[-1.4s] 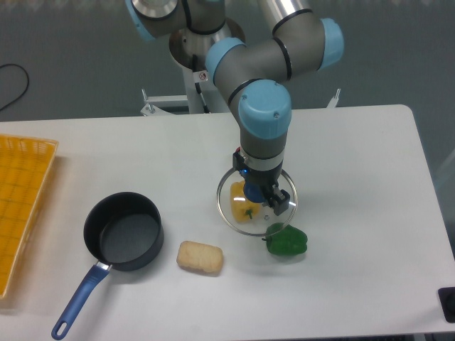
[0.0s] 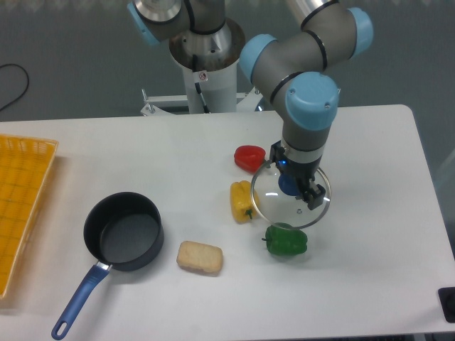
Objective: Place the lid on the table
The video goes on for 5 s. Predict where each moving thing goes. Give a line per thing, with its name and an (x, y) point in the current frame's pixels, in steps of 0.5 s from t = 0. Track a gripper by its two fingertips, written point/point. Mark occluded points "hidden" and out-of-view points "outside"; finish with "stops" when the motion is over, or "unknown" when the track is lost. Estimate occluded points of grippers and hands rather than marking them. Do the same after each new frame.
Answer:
glass lid with blue knob: (291, 193) (311, 191) (325, 198) (330, 205) (334, 213) (336, 218) (337, 220) stops
gripper: (300, 199)/(286, 181) (319, 197)/(306, 179) (335, 206)/(322, 187) (344, 211)/(331, 193) (345, 220)/(333, 202) (345, 224)/(333, 207) (346, 226)/(334, 209) (345, 228)/(333, 211) stops

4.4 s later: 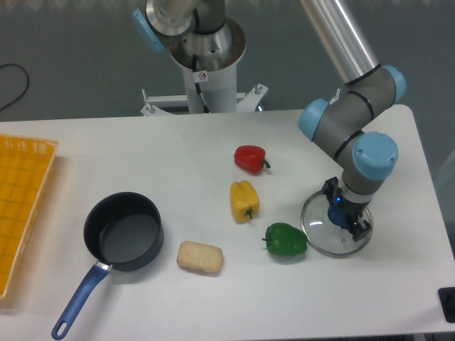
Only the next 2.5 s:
gripper: (345, 228)/(333, 212) (345, 229)/(333, 212) (348, 232)/(332, 209) (353, 226)/(334, 195) (337, 211)/(319, 180) (303, 214)/(293, 179)

